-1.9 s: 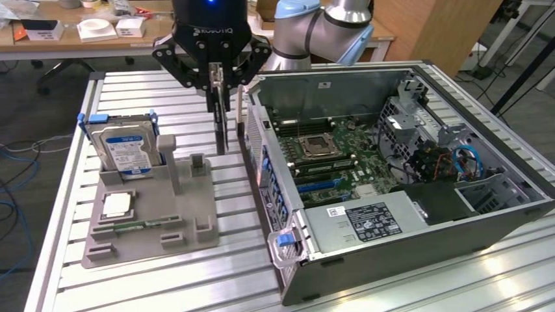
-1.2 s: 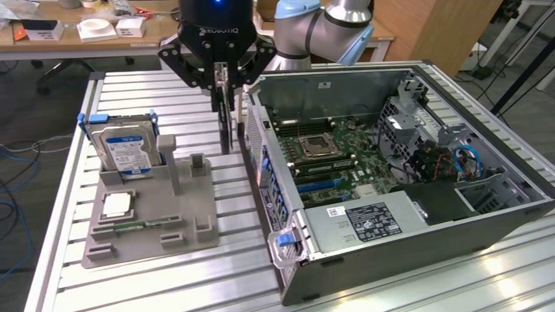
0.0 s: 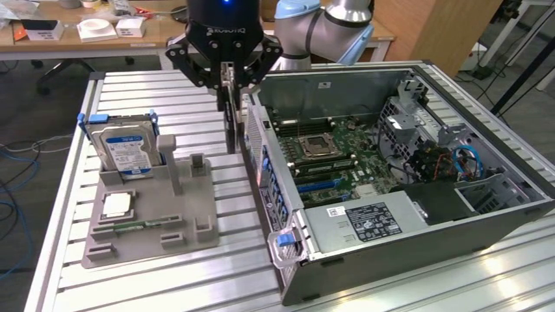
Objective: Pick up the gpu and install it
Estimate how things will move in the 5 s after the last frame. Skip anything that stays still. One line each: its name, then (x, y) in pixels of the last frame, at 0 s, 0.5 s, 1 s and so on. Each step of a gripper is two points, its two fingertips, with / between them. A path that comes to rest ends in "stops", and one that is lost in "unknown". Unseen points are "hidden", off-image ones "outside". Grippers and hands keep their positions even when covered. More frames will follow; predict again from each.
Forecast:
graphics card: (230, 105) (232, 104) (234, 104) (236, 104) (239, 104) (241, 103) (243, 103) (245, 103) (247, 103) (250, 103) (253, 103)
gripper: (234, 109)/(222, 109) (236, 109)/(224, 109) (238, 108)/(226, 109) (240, 108)/(229, 109) (243, 108)/(231, 108) (245, 108)/(233, 108) (247, 107)/(235, 108) (248, 107)/(237, 108) (250, 107)/(239, 108) (253, 107)/(242, 107) (256, 106)/(245, 107)

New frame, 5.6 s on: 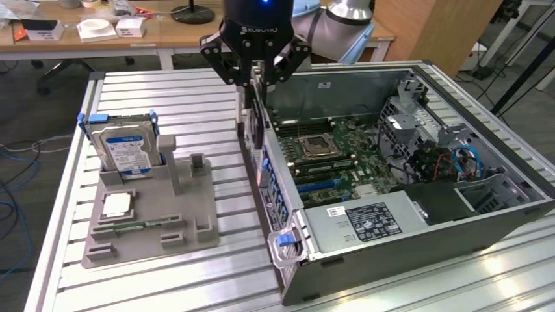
graphics card: (257, 102) (261, 102) (265, 101) (268, 101) (272, 101) (276, 100) (280, 99) (283, 99) (286, 99) (289, 98) (292, 98)
gripper: (259, 106)/(248, 107) (262, 106)/(251, 106) (266, 105)/(255, 106) (270, 105)/(259, 106) (274, 105)/(263, 105) (277, 104)/(266, 105) (281, 104)/(270, 105) (284, 104)/(273, 104) (287, 103)/(277, 104) (290, 103)/(280, 104) (293, 103)/(282, 103)

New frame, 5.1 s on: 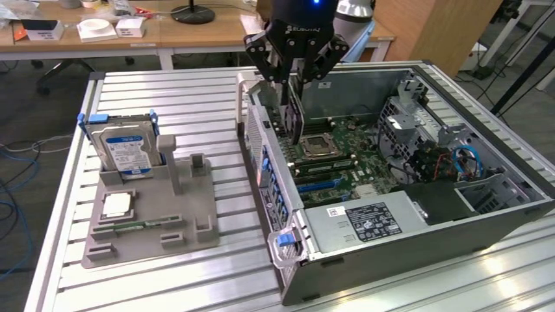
graphics card: (292, 98) (295, 98) (299, 97) (302, 97) (306, 97) (310, 96) (313, 96) (316, 96) (320, 96) (323, 96) (326, 95)
gripper: (293, 103)/(282, 103) (296, 103)/(285, 103) (299, 102)/(289, 103) (302, 102)/(292, 102) (306, 102)/(296, 102) (309, 101)/(299, 102) (312, 101)/(302, 101) (317, 101)/(306, 101) (320, 100)/(310, 101) (324, 100)/(314, 100) (328, 100)/(318, 100)

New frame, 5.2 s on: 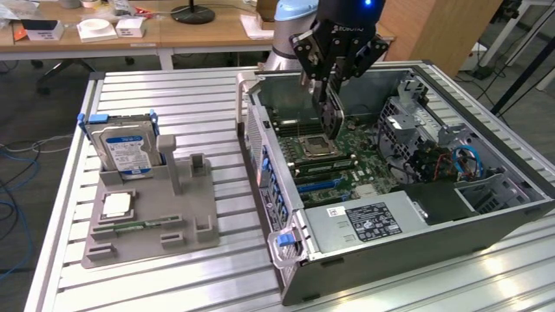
graphics card: (328, 95) (331, 95) (334, 95) (336, 94) (339, 94) (341, 94) (344, 94) (346, 94) (348, 94) (351, 93) (353, 93)
gripper: (329, 99)/(319, 100) (332, 99)/(322, 100) (335, 99)/(325, 99) (338, 99)/(328, 99) (341, 98)/(331, 99) (344, 98)/(334, 99) (346, 98)/(336, 98) (348, 98)/(339, 98) (351, 97)/(341, 98) (353, 97)/(344, 98) (356, 97)/(346, 97)

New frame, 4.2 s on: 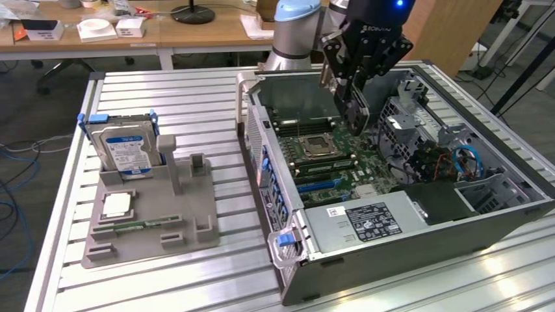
gripper: (352, 97)/(342, 98) (354, 97)/(345, 98) (357, 97)/(348, 97) (360, 97)/(351, 97) stops

